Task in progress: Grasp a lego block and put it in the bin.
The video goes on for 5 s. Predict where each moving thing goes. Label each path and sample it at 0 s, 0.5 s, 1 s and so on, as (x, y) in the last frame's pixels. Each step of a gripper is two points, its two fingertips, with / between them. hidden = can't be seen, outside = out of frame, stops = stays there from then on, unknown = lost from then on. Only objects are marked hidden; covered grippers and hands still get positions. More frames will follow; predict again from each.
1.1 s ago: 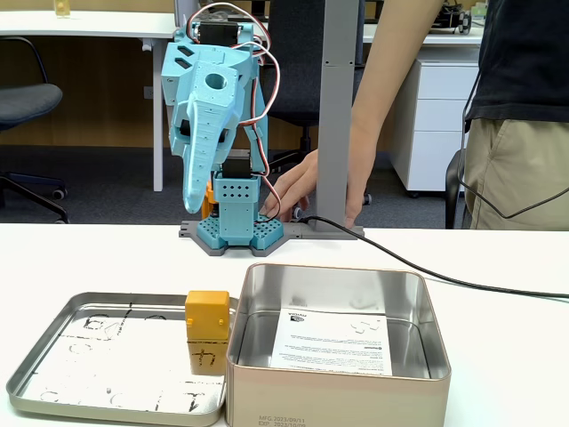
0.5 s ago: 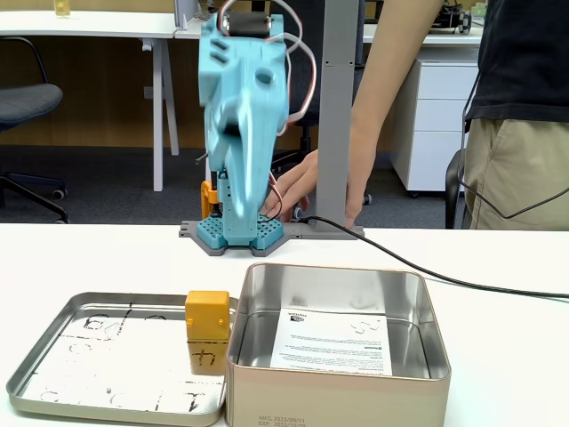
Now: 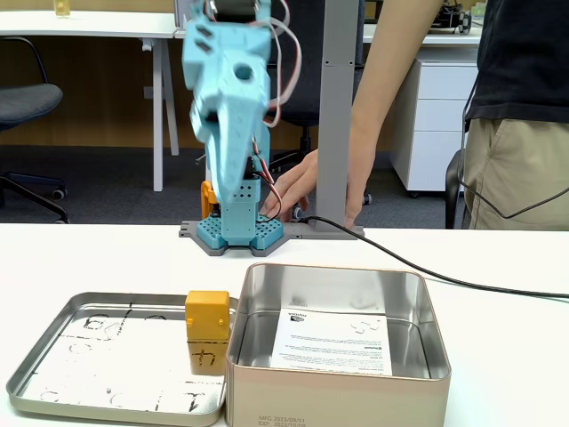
yellow block: (207, 316) (207, 316) (207, 316) (207, 316) (207, 316) (207, 316) (205, 313) (190, 248) (255, 244) (304, 297) (314, 332)
gripper: (229, 198)/(229, 198) (230, 186)/(231, 186) (233, 235)/(233, 235) (220, 288)/(226, 283) (206, 333)/(214, 320) (208, 353)/(215, 337) (209, 349)/(211, 345) (133, 257)/(139, 260) (286, 261)/(285, 264) (337, 338)/(331, 335) (330, 366)/(324, 360)

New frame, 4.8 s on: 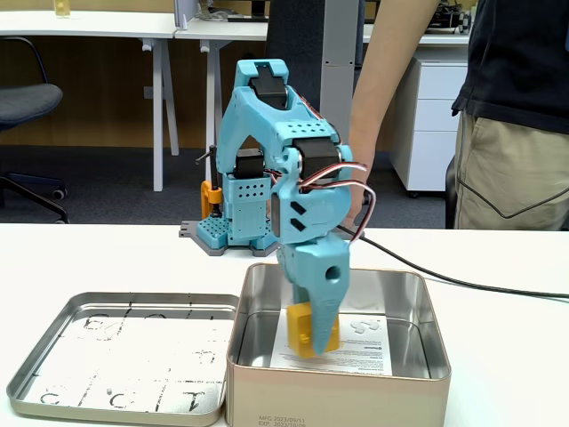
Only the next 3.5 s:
gripper: (333, 362)/(327, 357) (334, 372)/(320, 358) (304, 340)/(300, 337) (227, 386)/(227, 386) (209, 400)/(209, 399) (194, 353)/(195, 354) (187, 313)/(187, 313) (176, 306)/(177, 306)

